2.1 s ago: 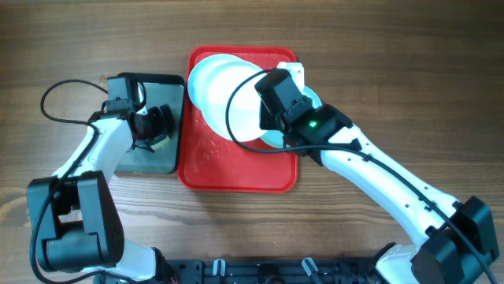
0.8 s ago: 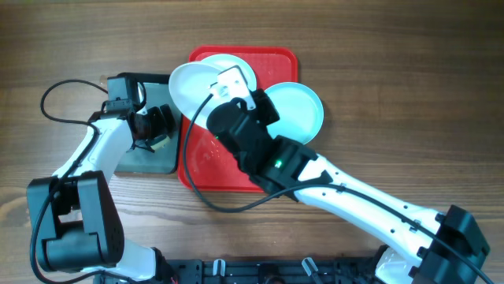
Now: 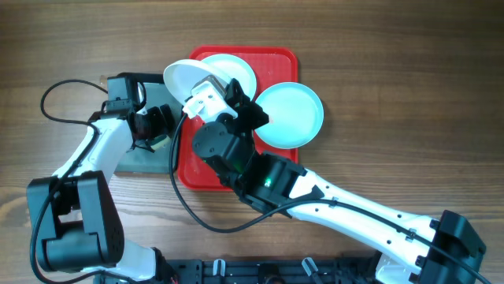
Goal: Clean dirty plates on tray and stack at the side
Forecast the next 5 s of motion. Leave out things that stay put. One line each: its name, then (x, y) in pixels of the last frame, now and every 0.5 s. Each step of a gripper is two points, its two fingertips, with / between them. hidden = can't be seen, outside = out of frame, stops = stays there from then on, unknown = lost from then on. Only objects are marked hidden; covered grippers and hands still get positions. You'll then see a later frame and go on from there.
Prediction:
white plate: (198, 85) (217, 93) (319, 42) (366, 65) (359, 86) (344, 96) stops
robot's right gripper: (234, 81)/(234, 81) (254, 79)/(254, 79) (363, 50)/(363, 50) (410, 80)/(410, 81) (387, 104)/(387, 104) (375, 107)/(375, 107) (371, 104)/(380, 107) (332, 76)/(345, 78) (271, 96)/(277, 94) (307, 106)/(330, 102) (319, 118)/(329, 117)

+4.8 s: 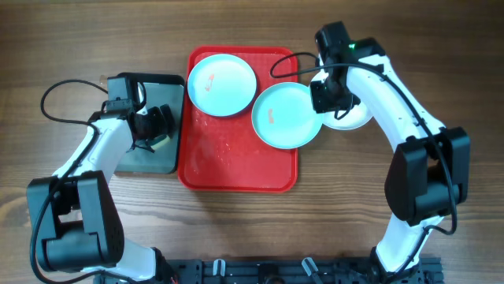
mint green plate: (287, 115) (287, 115) (285, 116) (278, 123) (257, 136) (248, 144) stops
robot's left gripper: (141, 136)/(173, 122) (140, 136)/(173, 122) (141, 136)/(173, 122) (141, 136)/(173, 122) (141, 136)/(173, 122) (140, 136)/(173, 122) (141, 136)/(173, 122) (139, 121)/(171, 108) (141, 131)/(173, 117) (146, 128)/(158, 123) (149, 132)/(157, 129)
robot's right gripper: (320, 110)/(333, 108) (321, 120)/(326, 119) (320, 111)/(320, 111) (312, 119)/(312, 119) (289, 131)/(289, 131) (274, 139)/(288, 139) (280, 131)/(287, 130) (281, 132)/(289, 131) (276, 133)/(283, 132) stops

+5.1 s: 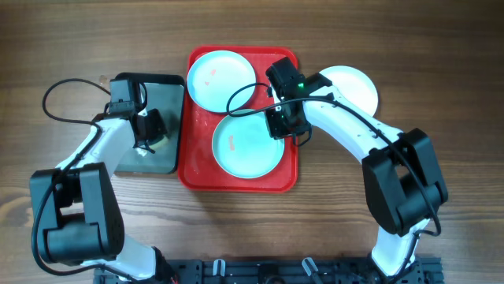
yellow and green sponge: (154, 136) (147, 121) (139, 107) (147, 121) (148, 123) (148, 123) (148, 123) (148, 123) (148, 123) (148, 123) (154, 121)
robot's left gripper: (152, 130)/(154, 130) (144, 113)/(145, 113) (137, 107)/(138, 107) (145, 114)/(145, 114) (146, 115)/(146, 115) (146, 116)/(146, 116) (146, 117)/(146, 117) (146, 117)/(146, 117) (146, 117)/(146, 117) (146, 116)/(146, 116) (144, 111)/(144, 111)
robot's right gripper: (275, 133)/(283, 131) (269, 135)/(289, 130) (264, 136)/(294, 129) (275, 134)/(284, 132) (277, 128)/(284, 126) (277, 126)/(284, 125) (276, 125)/(283, 123) (279, 131)/(283, 130) (275, 139)/(275, 139) (268, 140)/(280, 139) (268, 139)/(280, 138)

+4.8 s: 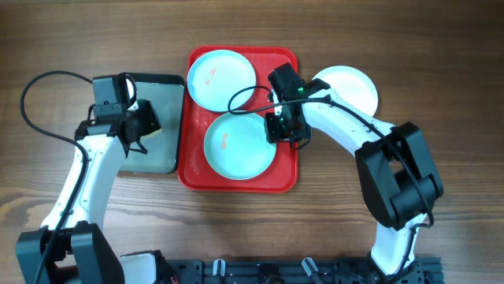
yellow and green sponge: (148, 124) (162, 117) (187, 120) (217, 132) (224, 136) (222, 136) (222, 136) (220, 139) stops
robot's left gripper: (146, 118)/(146, 118) (151, 108)/(151, 108) (199, 119)/(199, 119) (225, 134)/(226, 134) (225, 136)/(225, 136) (224, 135)/(224, 135) (224, 135)/(224, 135) (224, 136)/(224, 136) (219, 141)/(219, 141) (218, 139)/(218, 139) (221, 136)/(221, 136)

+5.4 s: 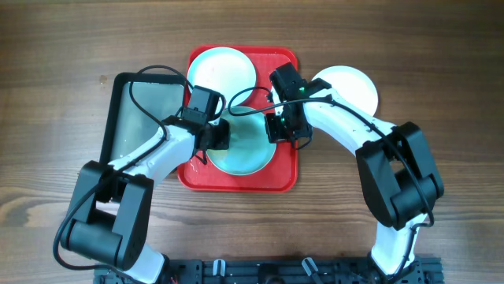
mint green plate: (240, 140) (237, 146) (233, 150) stops
yellow and green sponge: (219, 140) (232, 142) (229, 137) (217, 134) (212, 137) (212, 139) (226, 147) (210, 137) (165, 116) (142, 114) (119, 111)
robot's left gripper: (222, 136)/(222, 136) (234, 143)/(234, 143) (231, 124)/(232, 124) (217, 132)/(217, 132) (216, 137)/(216, 137) (217, 140)/(217, 140) (233, 149)/(233, 149) (221, 133)/(221, 133) (153, 111)/(153, 111) (138, 102)/(138, 102) (116, 105)/(116, 104)
robot's right gripper: (274, 139)/(274, 139) (273, 141)/(273, 141) (266, 144)/(266, 144) (266, 144)/(266, 144) (266, 144)/(266, 144) (266, 144)/(266, 144) (268, 144)/(268, 144) (266, 144)/(268, 144) (260, 148)/(276, 147) (263, 151)/(272, 150) (267, 150)/(268, 150)

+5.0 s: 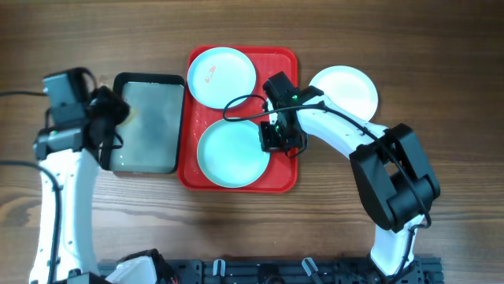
mint green plate: (234, 153) (232, 152) (228, 151) (230, 118) (201, 80) (158, 74) (140, 70) (133, 60) (133, 59) (139, 72) (158, 81)
yellow and green sponge: (119, 111) (123, 107) (130, 104) (131, 105) (132, 107) (135, 116) stops
robot's left gripper: (116, 105)/(116, 104) (122, 104)/(123, 104) (130, 102)/(130, 102) (130, 102)/(130, 102) (131, 105)/(132, 105) (136, 116)/(136, 115) stops
robot's right gripper: (267, 150)/(268, 150) (255, 149)/(269, 149) (262, 153)/(262, 153) (268, 121)/(268, 121) (237, 81)/(237, 81) (198, 77)/(198, 77) (175, 57)/(176, 57) (170, 40)/(171, 40) (169, 39)/(169, 39) (175, 55)/(176, 55) (187, 77)/(188, 77)

